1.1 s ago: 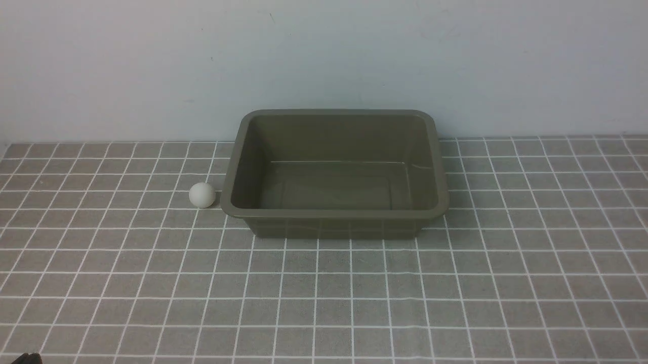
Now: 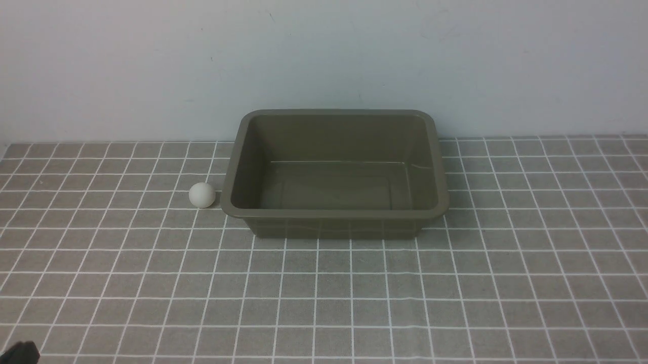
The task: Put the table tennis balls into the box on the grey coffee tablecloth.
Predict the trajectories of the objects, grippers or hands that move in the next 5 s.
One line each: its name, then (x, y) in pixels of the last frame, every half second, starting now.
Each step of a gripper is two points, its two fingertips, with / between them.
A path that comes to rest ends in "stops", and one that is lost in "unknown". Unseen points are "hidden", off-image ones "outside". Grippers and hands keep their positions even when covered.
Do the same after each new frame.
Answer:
white table tennis ball: (202, 195) (202, 195) (202, 195) (202, 195) (202, 195) (199, 194) (192, 193) hidden (308, 177) (329, 188) (346, 176)
robot's left gripper: (30, 360)/(30, 360) outside (74, 205)/(74, 205) (150, 170)/(150, 170) (173, 164)/(194, 162) (182, 190)/(213, 189) (189, 196)/(210, 196) (221, 114)/(243, 118) (281, 127)/(316, 136) (110, 6)/(110, 6) outside

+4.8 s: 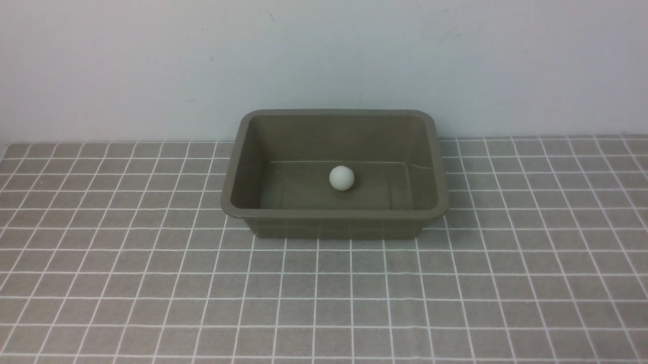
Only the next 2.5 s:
white table tennis ball: (341, 178) (356, 171) (362, 178) (363, 185) (365, 187) (368, 188)
robot's left gripper: outside outside (5, 307)/(5, 307) (32, 363)/(33, 363) outside outside

